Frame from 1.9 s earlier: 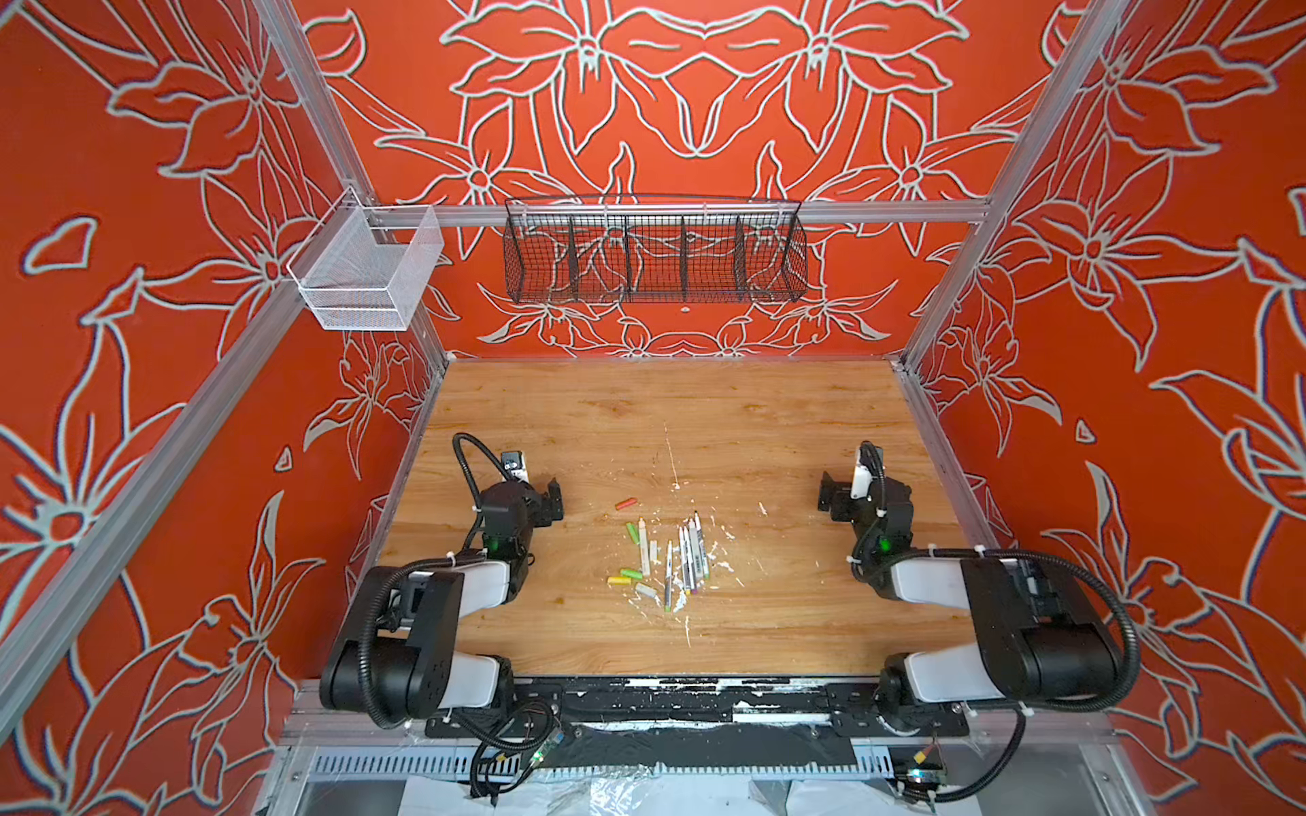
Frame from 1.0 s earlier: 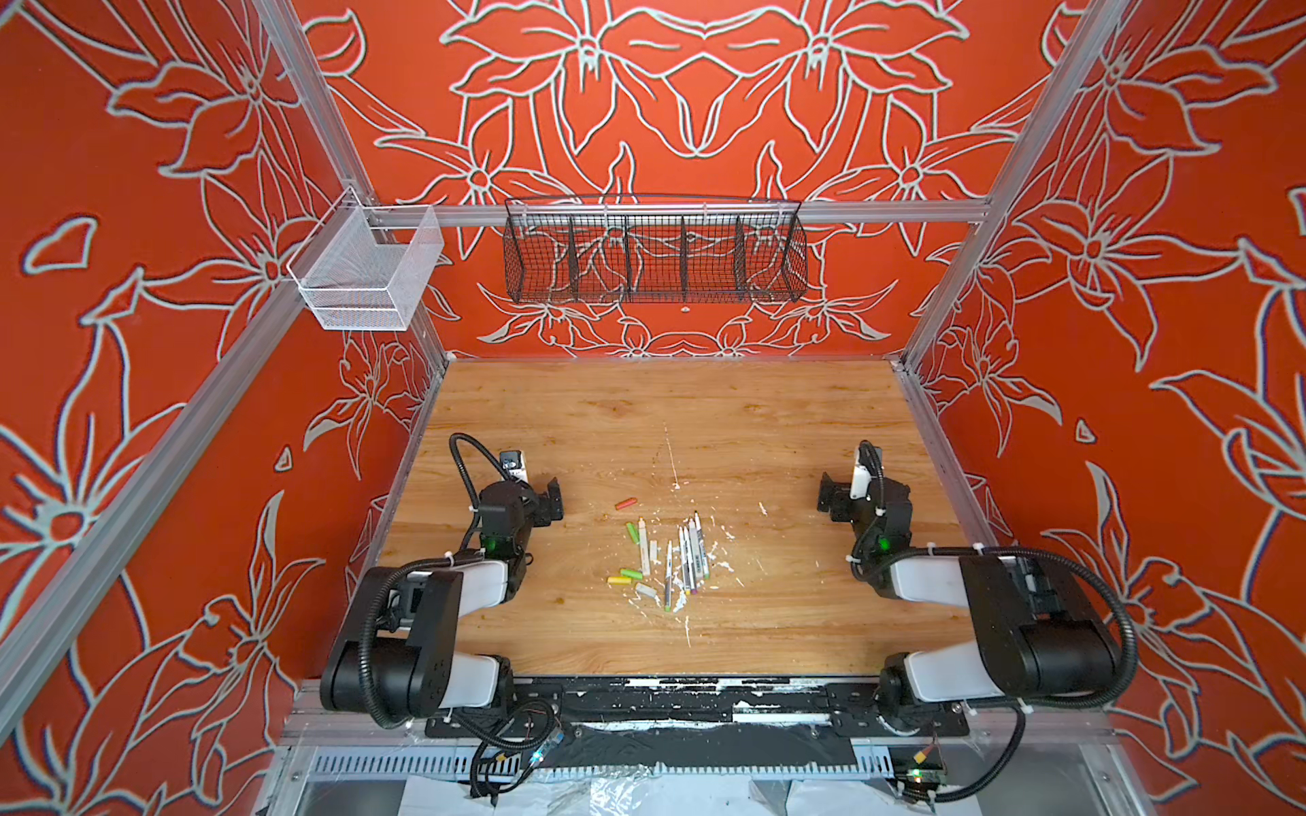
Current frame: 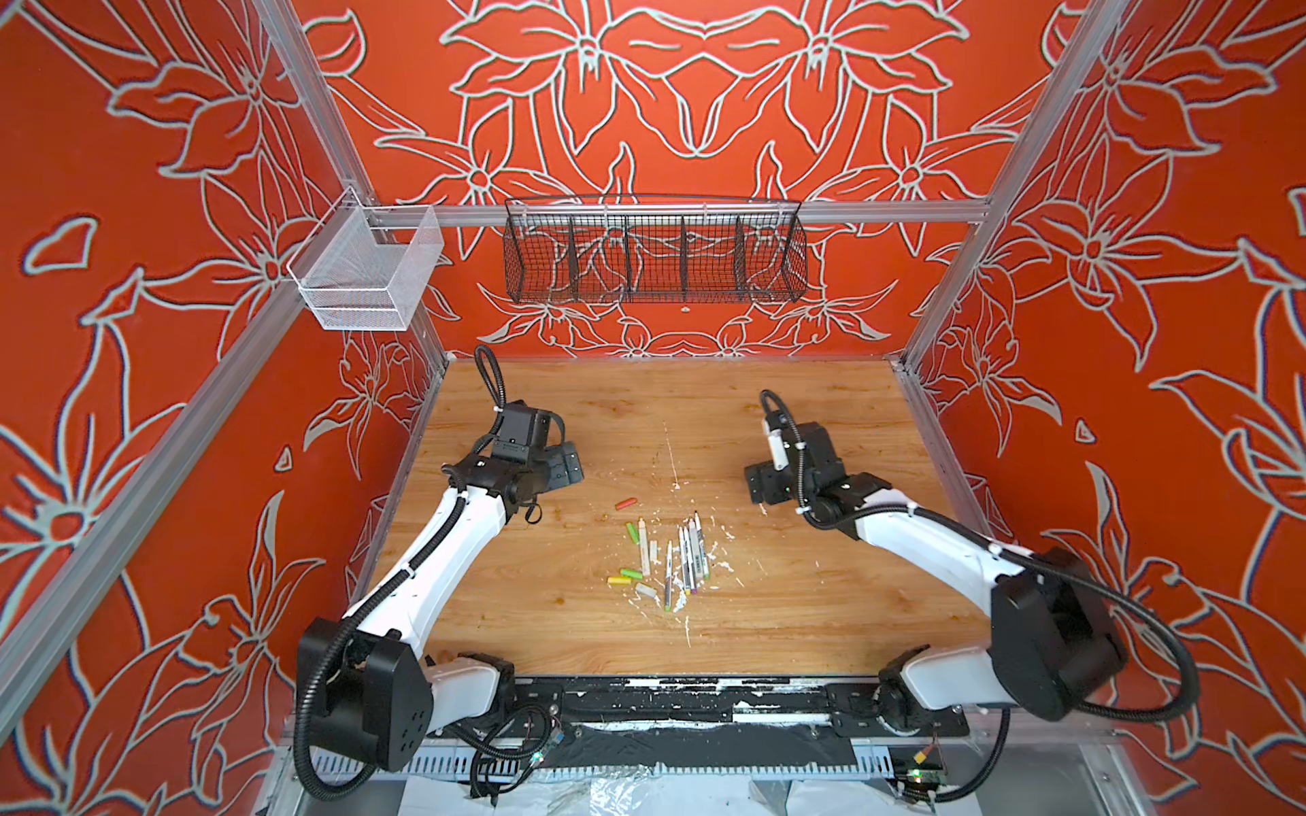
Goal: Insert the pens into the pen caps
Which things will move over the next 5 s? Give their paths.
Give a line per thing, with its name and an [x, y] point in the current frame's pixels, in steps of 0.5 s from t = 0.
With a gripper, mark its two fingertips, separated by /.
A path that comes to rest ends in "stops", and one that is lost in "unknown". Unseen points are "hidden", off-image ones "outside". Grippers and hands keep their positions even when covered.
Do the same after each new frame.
white pen: [700, 545] [700, 545] [700, 545] [711, 546] [721, 544] [714, 536] [678, 505] [657, 493] [645, 486] [643, 488] [575, 481]
robot's left gripper: [520, 474]/[570, 459] [558, 522]/[604, 516] [553, 522]/[600, 518] [549, 521]/[597, 517] [552, 523]/[600, 517] [598, 524]/[639, 522] [632, 516]/[664, 526] [644, 512]/[661, 524] [647, 506]/[655, 511] [642, 502]/[645, 503] [580, 494]/[583, 494]
robot's right gripper: [750, 471]/[793, 459] [709, 529]/[729, 522] [696, 522]/[714, 517] [702, 531]/[719, 525] [714, 527]/[719, 525] [705, 521]/[709, 520] [666, 492]/[669, 491] [653, 473]/[655, 473] [643, 468]/[645, 468] [641, 470]/[644, 469] [627, 492]/[646, 485]

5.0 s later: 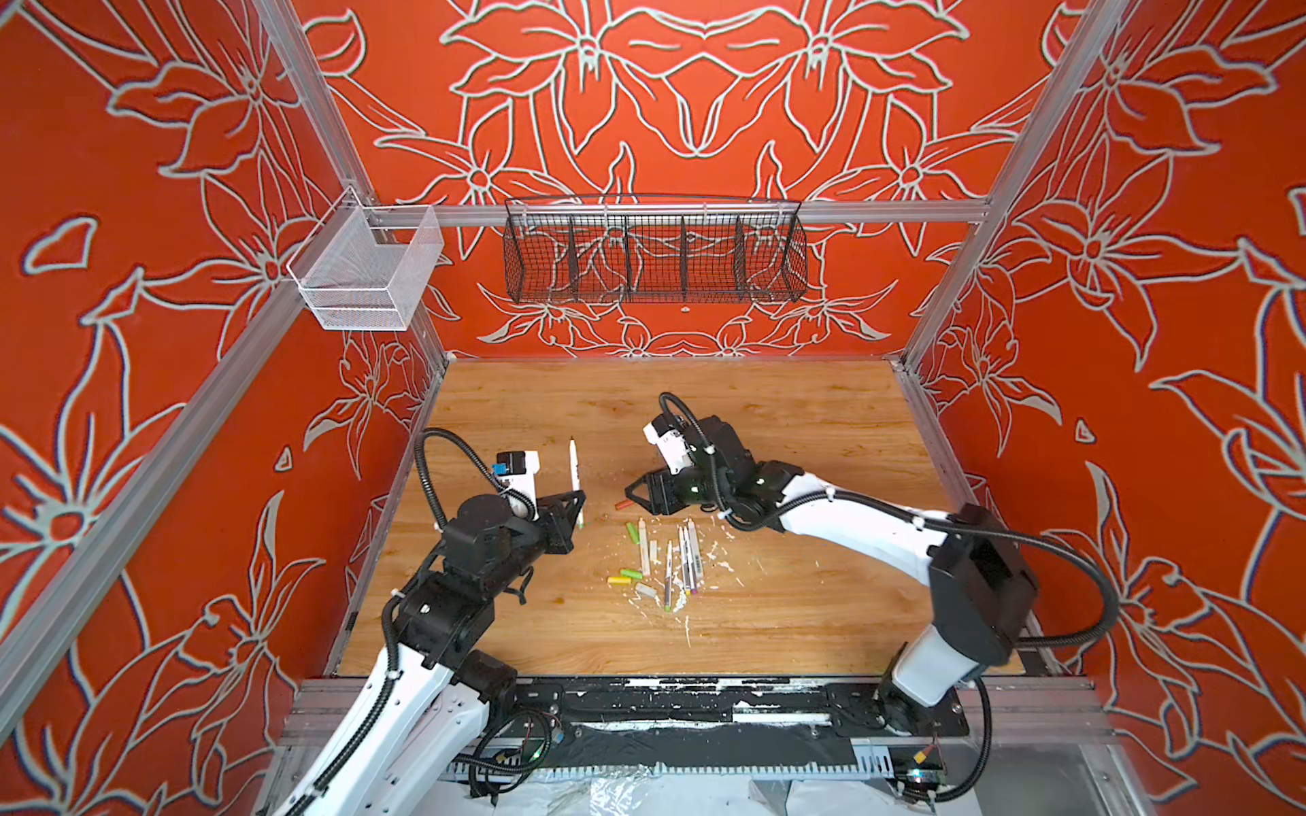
white pen: [575, 481] [547, 512] [543, 517] [564, 518] [590, 518] [618, 525] [647, 543] [641, 532] [636, 522] stops
green pen cap: [633, 532] [633, 532] hidden hidden hidden [667, 481] [661, 469] [654, 472] [646, 475] stops
robot's left gripper: [580, 494]/[583, 494] [550, 523]/[553, 523] [546, 528]/[550, 528] [545, 529]/[549, 529] [578, 527]/[581, 527] [627, 544]/[630, 544] [646, 554]/[649, 555] [639, 540]/[641, 541] stops
robot's right gripper: [627, 493]/[646, 485] [618, 532]/[637, 521] [621, 537]/[636, 527] [627, 533]/[635, 528] [630, 515]/[635, 513] [670, 473]/[674, 473] [661, 458]/[665, 458] [647, 465]/[651, 465] stops

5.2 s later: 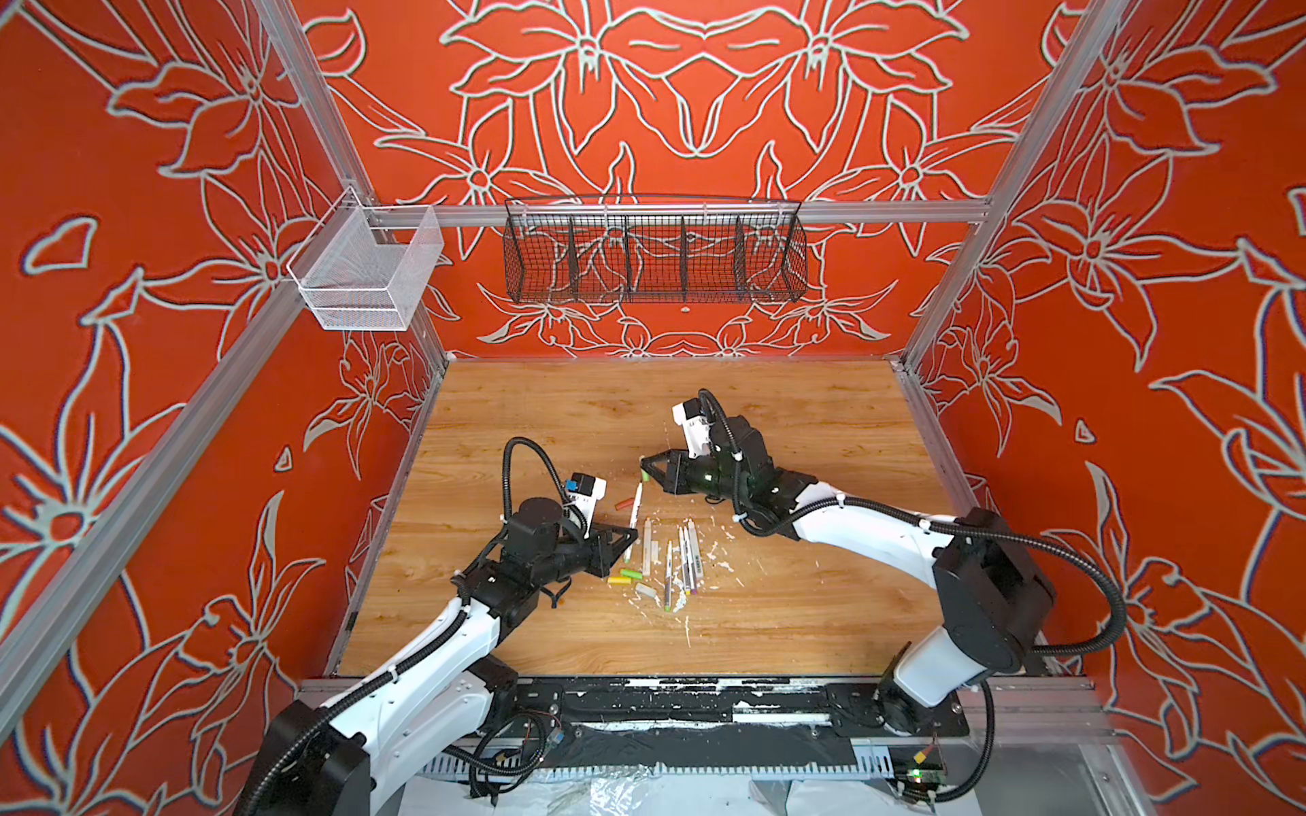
white pen: [633, 520] [633, 519] [633, 518] [632, 517] [629, 513] [626, 509] [623, 505] [620, 497] [623, 485] stops
green pen cap: [645, 475] [643, 472] [642, 471] [639, 469] [635, 469] [630, 466] [626, 464] [622, 458] [626, 446] [633, 444] [637, 450]
robot's left gripper: [632, 533]/[635, 533] [633, 534]/[636, 535] [632, 532]/[635, 533] [632, 532]/[635, 533] [629, 528]/[631, 528] [626, 521]/[629, 522] [623, 516]/[626, 517] [620, 508]/[623, 509] [627, 488]/[630, 489] stops
robot's right gripper: [642, 463]/[645, 463] [641, 461]/[645, 461] [640, 459]/[644, 459] [636, 460]/[640, 460] [634, 461]/[638, 461] [629, 456]/[632, 456] [626, 459]/[629, 459] [624, 461]/[627, 461] [629, 490]/[630, 490] [642, 453]/[656, 449] [631, 438]/[643, 433]

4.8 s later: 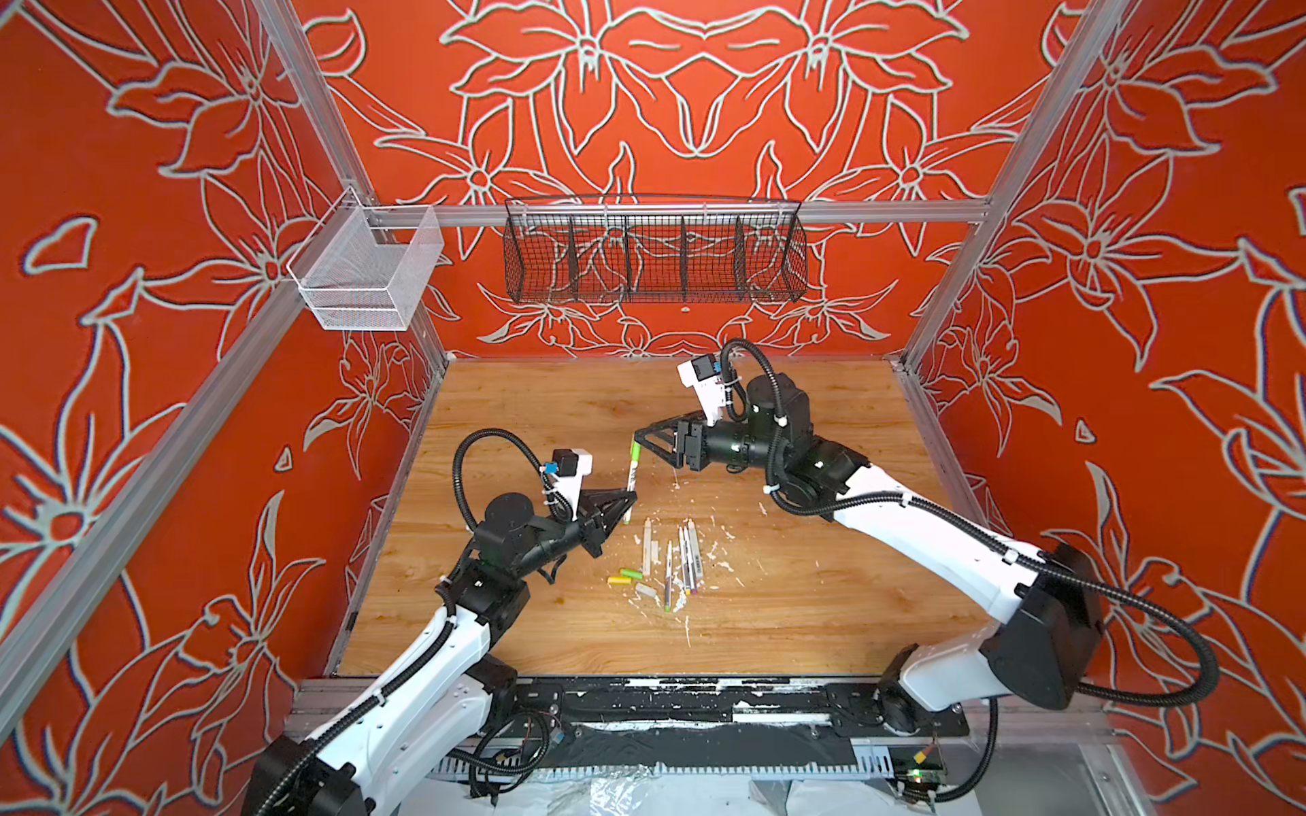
white pen: [631, 490] [637, 487] [644, 485] [651, 482] [674, 475] [744, 480] [784, 499] stops
green pen cap: [635, 451] [642, 449] [649, 448] [657, 445] [679, 440] [742, 450] [774, 472] [775, 477] [776, 479] hidden [776, 479]
robot's left gripper: [631, 493]/[634, 495] [632, 494]/[634, 496] [636, 492]/[639, 494] [653, 480]/[655, 482] [644, 466]/[662, 480] [581, 503]/[619, 508] [565, 522]/[609, 517] [561, 532]/[606, 525] [550, 545]/[596, 532] stops
robot's right gripper: [636, 436]/[650, 430] [627, 446]/[633, 443] [631, 451]/[635, 450] [645, 446]/[648, 446] [666, 435]/[669, 436] [735, 454]/[740, 455] [772, 478]/[776, 478] [765, 476]/[785, 474] [697, 510]/[717, 501] [664, 549]/[678, 543] [662, 563]/[674, 558]

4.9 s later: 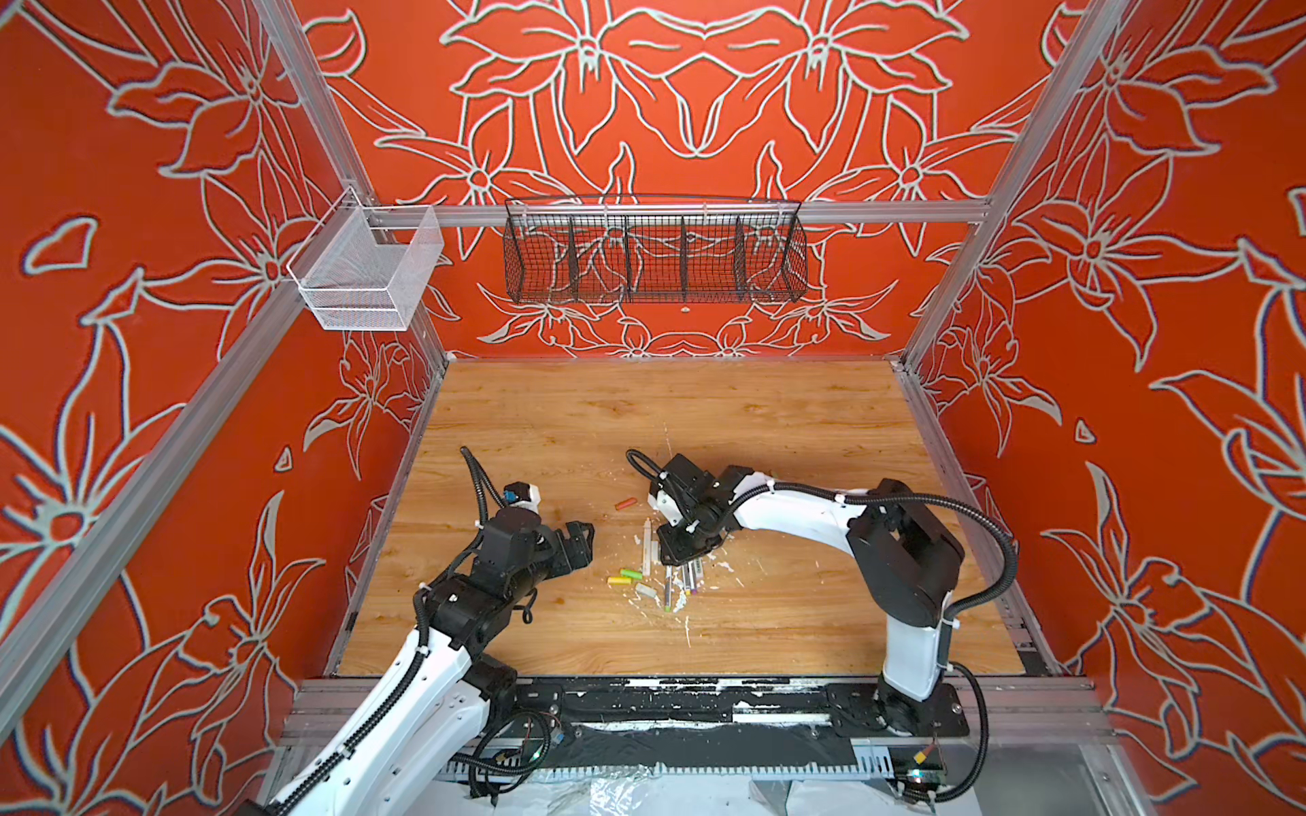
white pen: [669, 573] [669, 575] [672, 567] [669, 555] [650, 526] [630, 497] [607, 490] [567, 509] [558, 520] stops
robot's left gripper: [543, 541]/[590, 528] [539, 541]/[586, 527] [541, 538]/[588, 526] [591, 532]/[625, 532] [627, 520]/[645, 533] [634, 513]/[641, 519] [618, 504]/[621, 505] [569, 527]/[573, 528] [561, 540]/[565, 541] stops
robot's right gripper: [663, 562]/[675, 557] [660, 564]/[667, 560] [663, 562]/[667, 560] [652, 521]/[656, 519] [628, 495]/[630, 494] [623, 482]/[625, 480] [623, 493]/[633, 486] [620, 555]/[631, 545] [620, 574]/[629, 564] stops

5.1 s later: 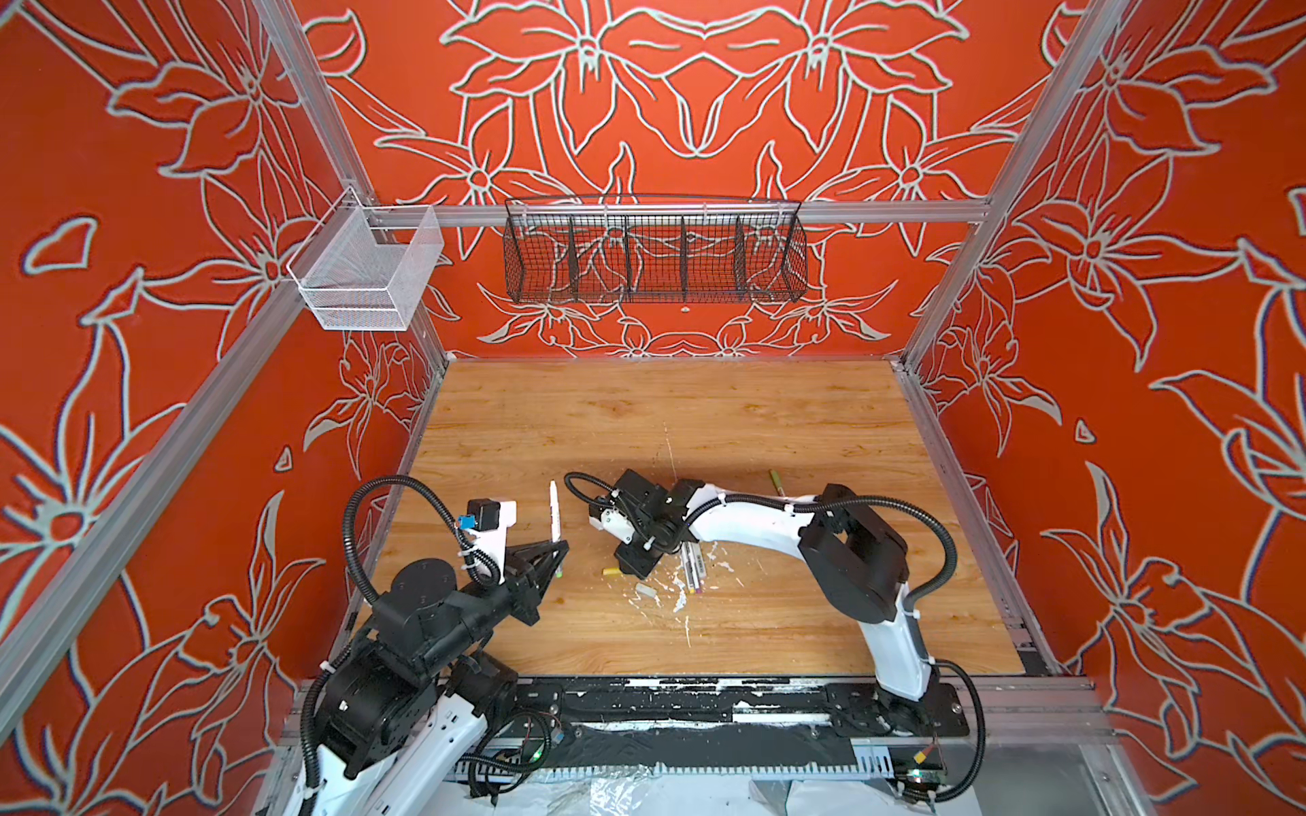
robot's right gripper: [624, 570]/[630, 561] [627, 574]/[635, 562] [632, 569]/[635, 563] [646, 541]/[649, 537] [729, 510]/[733, 508] [725, 511]/[743, 506] [717, 503]/[736, 498] [699, 523]/[716, 515] [713, 523]/[734, 516] [722, 523]/[745, 520] [724, 519]/[733, 517]

